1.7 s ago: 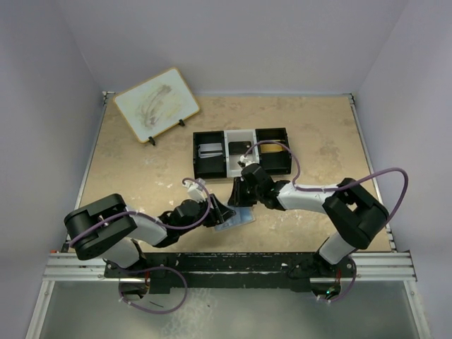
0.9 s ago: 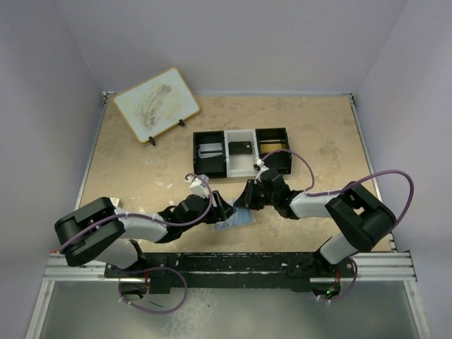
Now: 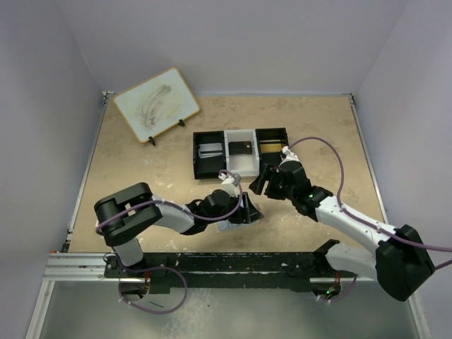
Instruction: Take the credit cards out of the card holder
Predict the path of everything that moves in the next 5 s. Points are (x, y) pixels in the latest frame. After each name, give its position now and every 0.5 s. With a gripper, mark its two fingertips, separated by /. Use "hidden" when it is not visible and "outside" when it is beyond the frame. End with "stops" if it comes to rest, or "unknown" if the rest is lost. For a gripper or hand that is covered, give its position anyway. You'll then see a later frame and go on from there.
robot's left gripper: (253, 216)/(262, 216) (202, 200)/(213, 197) (172, 206)/(186, 200) (172, 206)/(186, 200) (174, 206)/(188, 201) (187, 206)/(201, 202) (214, 217)/(223, 216) (221, 217)/(227, 216) (226, 218)/(231, 217) (240, 211)/(247, 211) (244, 213)/(252, 213)
robot's right gripper: (250, 185)/(265, 189) (235, 192)/(249, 191) (217, 209)/(231, 205) (214, 212)/(230, 207) (216, 211)/(228, 208) (218, 209)/(229, 207) (219, 208)/(229, 207) (219, 207)/(227, 207) (219, 207)/(230, 206) (236, 193)/(253, 193) (243, 192)/(256, 193)

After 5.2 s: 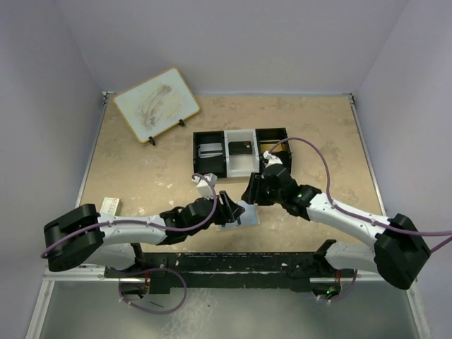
silver card with black stripe: (239, 214) (238, 213) (238, 213) (238, 213) (239, 213) (235, 214) (234, 214) (234, 214) (234, 214) (231, 214) (229, 215)
robot's left gripper: (235, 209)/(243, 209) (230, 215)/(238, 213) (235, 215)/(241, 213) (237, 215)/(240, 214) (240, 216)/(240, 216) (234, 216)/(234, 216) (234, 216)/(234, 216) (233, 217)/(234, 217) (238, 217)/(238, 216) (233, 216)/(233, 216) (229, 217)/(229, 217)
robot's right gripper: (242, 196)/(252, 197) (244, 209)/(248, 209) (246, 212)/(249, 212) (245, 212)/(248, 212) (246, 212)/(250, 212) (246, 212)/(250, 212) (244, 209)/(248, 209) (240, 212)/(243, 212) (240, 212)/(243, 212) (241, 212)/(246, 212) (232, 206)/(238, 206)

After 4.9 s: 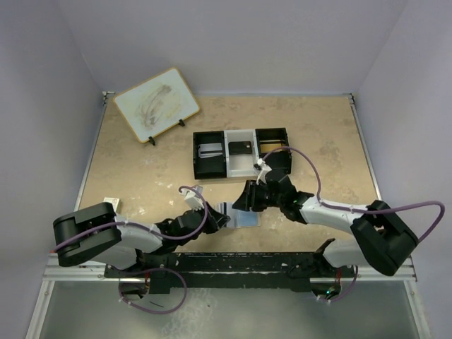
silver card with black stripe: (229, 215) (230, 214) (231, 215) (235, 215) (241, 219) (242, 220) (244, 220) (245, 220) (245, 216) (247, 184) (240, 159)
robot's left gripper: (229, 217)/(229, 217) (231, 216)/(231, 216) (234, 216)/(234, 216) (232, 215)/(235, 215) (230, 218)/(233, 217) (235, 219)/(236, 218) (238, 218)/(238, 218) (238, 218)/(238, 218) (234, 216)/(237, 216) (191, 178)/(208, 174) (143, 172)/(164, 167)
robot's right gripper: (233, 205)/(239, 206) (231, 214)/(237, 215) (231, 211)/(233, 212) (237, 209)/(237, 209) (244, 212)/(244, 212) (245, 214)/(245, 214) (244, 214)/(246, 215) (245, 219)/(247, 220) (246, 216)/(246, 216) (250, 185)/(250, 185) (241, 159)/(241, 159)

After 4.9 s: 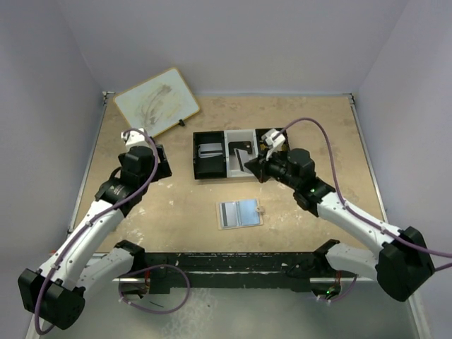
silver card with black stripe: (244, 160) (214, 152) hidden hidden hidden hidden hidden hidden hidden (212, 150) (212, 150)
robot's left gripper: (145, 169)/(166, 164) (128, 173)/(150, 165) (126, 173)/(148, 165) (125, 173)/(148, 165) (125, 172)/(147, 165) (124, 172)/(146, 165) (124, 172)/(146, 165) (124, 173)/(146, 165) (126, 173)/(148, 166) (163, 178)/(179, 174) (212, 201)/(218, 200)
robot's right gripper: (245, 163)/(245, 163) (213, 146)/(213, 146) (214, 141)/(214, 141) (212, 141)/(212, 141) (214, 142)/(214, 142) (214, 140)/(214, 139) (214, 145)/(215, 141) (209, 148)/(211, 137) (218, 140)/(226, 129) (238, 194)/(248, 192) (233, 210)/(239, 210)

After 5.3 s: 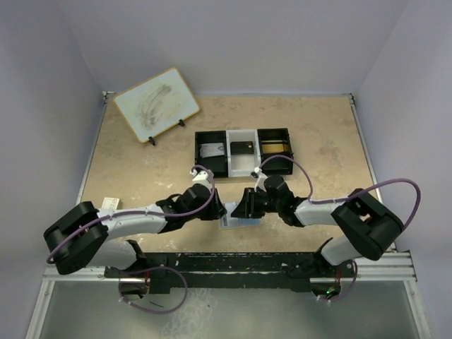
robot's left gripper: (221, 211)/(226, 211) (226, 214)/(226, 214) (223, 214)/(223, 214) (221, 213)/(221, 213) (217, 214)/(217, 214) (216, 215)/(216, 215) (221, 208)/(227, 208) (229, 212)/(230, 212) (224, 213)/(227, 212) (223, 214)/(225, 214) (224, 213)/(229, 213)
robot's right gripper: (231, 214)/(237, 214) (233, 215)/(236, 216) (234, 214)/(238, 215) (235, 216)/(238, 217) (236, 216)/(238, 217) (236, 215)/(238, 216) (235, 214)/(238, 215) (235, 213)/(238, 214) (237, 213)/(237, 213) (241, 209)/(241, 209) (240, 211)/(242, 211)

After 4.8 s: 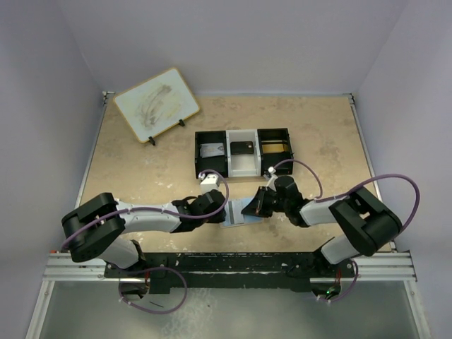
silver card with black stripe: (235, 213) (235, 212) (236, 211) (240, 213) (242, 213) (242, 213) (242, 213) (242, 212) (243, 212) (245, 210) (252, 203)
robot's left gripper: (224, 213)/(226, 213) (225, 213)/(233, 212) (229, 211)/(229, 211) (226, 213)/(226, 213) (234, 207)/(237, 207) (238, 213)/(239, 213) (237, 213)/(237, 213) (236, 213)/(236, 213) (236, 213)/(236, 213) (236, 213)/(236, 213) (228, 210)/(234, 210)
robot's right gripper: (242, 211)/(242, 211) (240, 210)/(240, 210) (241, 211)/(241, 211) (246, 210)/(246, 210) (248, 212)/(248, 212) (248, 212)/(248, 212) (246, 212)/(247, 212) (244, 211)/(244, 211) (245, 212)/(247, 213) (246, 211)/(246, 211) (254, 199)/(254, 199)

